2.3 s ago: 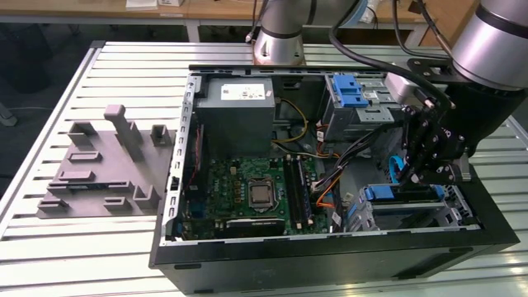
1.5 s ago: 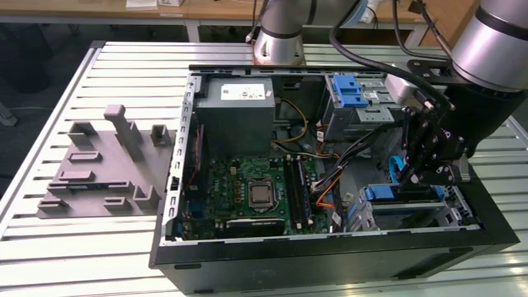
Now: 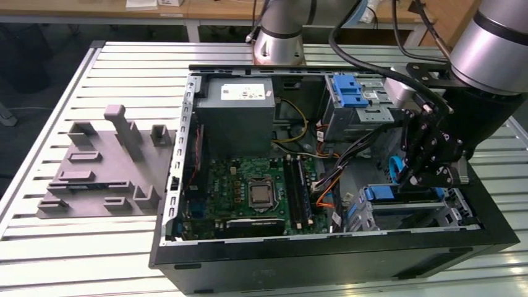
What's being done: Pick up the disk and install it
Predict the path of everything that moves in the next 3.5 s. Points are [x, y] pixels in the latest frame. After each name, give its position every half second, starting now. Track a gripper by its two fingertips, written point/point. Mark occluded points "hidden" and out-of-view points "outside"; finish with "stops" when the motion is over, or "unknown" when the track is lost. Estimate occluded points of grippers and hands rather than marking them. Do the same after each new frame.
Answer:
gripper: [407, 182]/[409, 185] [407, 181]/[409, 186] [406, 177]/[412, 188] [408, 175]/[414, 186] [409, 173]/[415, 184] [411, 171]/[417, 182] [413, 174]/[416, 179] [414, 176]/[414, 176]

